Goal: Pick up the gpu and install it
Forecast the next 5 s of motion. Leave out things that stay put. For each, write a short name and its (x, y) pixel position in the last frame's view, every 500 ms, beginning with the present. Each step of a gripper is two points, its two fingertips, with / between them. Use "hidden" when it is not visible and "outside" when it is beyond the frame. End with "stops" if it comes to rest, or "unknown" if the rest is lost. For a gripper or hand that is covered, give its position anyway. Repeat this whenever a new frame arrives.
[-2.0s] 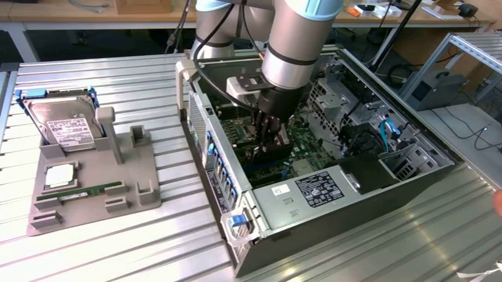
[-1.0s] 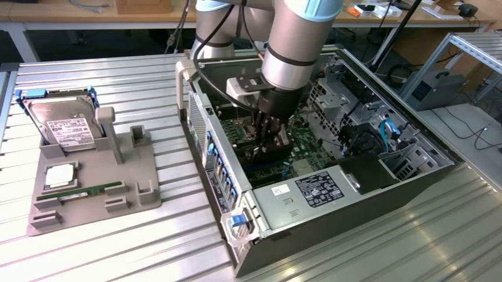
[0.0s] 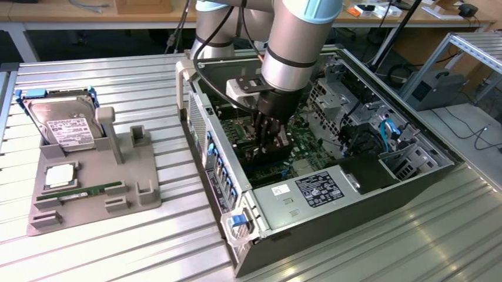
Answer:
gripper: (257, 149)/(260, 155) (255, 145)/(262, 158) (256, 138)/(265, 154) (259, 134)/(266, 147) (267, 141)/(267, 141) (271, 140)/(272, 140) (278, 139)/(278, 139) (288, 137)/(288, 138) (289, 137)/(289, 137) (288, 137)/(288, 138) (270, 143)/(270, 143)

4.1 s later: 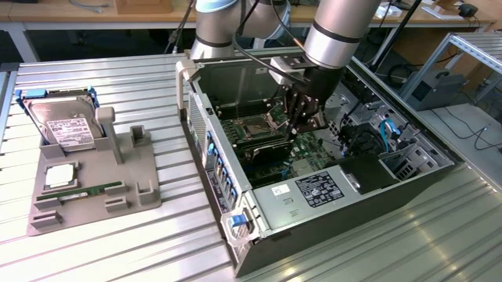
gripper: (289, 137)/(289, 137) (287, 138)/(287, 138) (266, 143)/(267, 143) (257, 144)/(257, 144) (253, 147)/(253, 147) (251, 148)/(251, 148) (250, 149)/(250, 149) (249, 150)/(249, 150) (248, 151)/(248, 151) (248, 151)/(248, 151) (255, 147)/(255, 147)

